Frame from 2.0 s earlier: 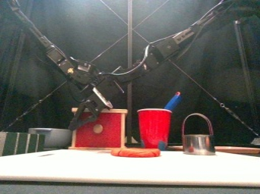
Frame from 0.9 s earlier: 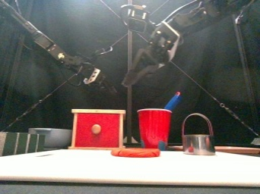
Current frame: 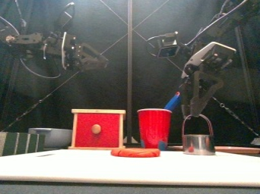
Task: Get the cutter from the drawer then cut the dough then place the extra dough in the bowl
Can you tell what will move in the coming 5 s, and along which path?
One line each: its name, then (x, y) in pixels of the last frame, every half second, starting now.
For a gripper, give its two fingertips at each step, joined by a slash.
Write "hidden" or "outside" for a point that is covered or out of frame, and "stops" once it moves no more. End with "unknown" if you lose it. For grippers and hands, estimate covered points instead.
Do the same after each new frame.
metal dough cutter with handle: (198, 139) (198, 139) (189, 134) (158, 119) (142, 126) (139, 129) (136, 131) (136, 133) stops
left gripper: (107, 62)/(107, 65) (105, 65)/(105, 67) (102, 72)/(101, 75) (100, 78)/(99, 81) (98, 82)/(97, 85) (97, 84)/(96, 86) (96, 85)/(95, 87) (95, 85)/(94, 87) (95, 79)/(95, 82) (107, 75)/(107, 79) (128, 88)/(127, 93)
right gripper: (194, 116)/(186, 118) (204, 124)/(195, 125) (192, 121)/(189, 122) (164, 107)/(160, 108) (146, 112)/(144, 112) (142, 115)/(140, 115) (138, 117)/(136, 116) (136, 118)/(133, 119) (133, 107)/(133, 109) (137, 93)/(140, 95) (144, 97)/(146, 99)

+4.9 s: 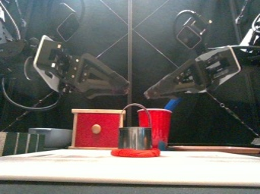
metal dough cutter with handle: (135, 134) (135, 134) (135, 134) (135, 134) (135, 134) (135, 134) (134, 134) (134, 136) (134, 139) stops
left gripper: (128, 86)/(128, 90) (126, 98)/(125, 102) (123, 113)/(123, 115) (130, 118)/(129, 120) (133, 122)/(132, 124) (132, 123)/(131, 125) (130, 124)/(129, 125) (130, 126)/(129, 128) (131, 129)/(131, 130) stops
right gripper: (145, 94)/(147, 97) (139, 106)/(140, 108) (135, 113)/(136, 116) (135, 115)/(136, 117) (136, 117)/(137, 119) (138, 121)/(139, 122) (139, 124)/(140, 125) (140, 127)/(141, 128) (140, 129)/(141, 130) stops

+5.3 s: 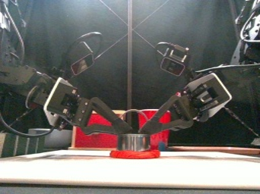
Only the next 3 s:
left gripper: (132, 131)/(131, 132) (132, 129)/(131, 130) (124, 123)/(124, 124) (116, 117)/(117, 118) (110, 115)/(111, 117) (108, 130)/(109, 132) (113, 139)/(114, 140)
right gripper: (139, 131)/(141, 132) (138, 130)/(139, 132) (135, 127)/(136, 129) (133, 124)/(133, 127) (131, 121)/(131, 124) (131, 117)/(131, 121) (130, 116)/(130, 119)

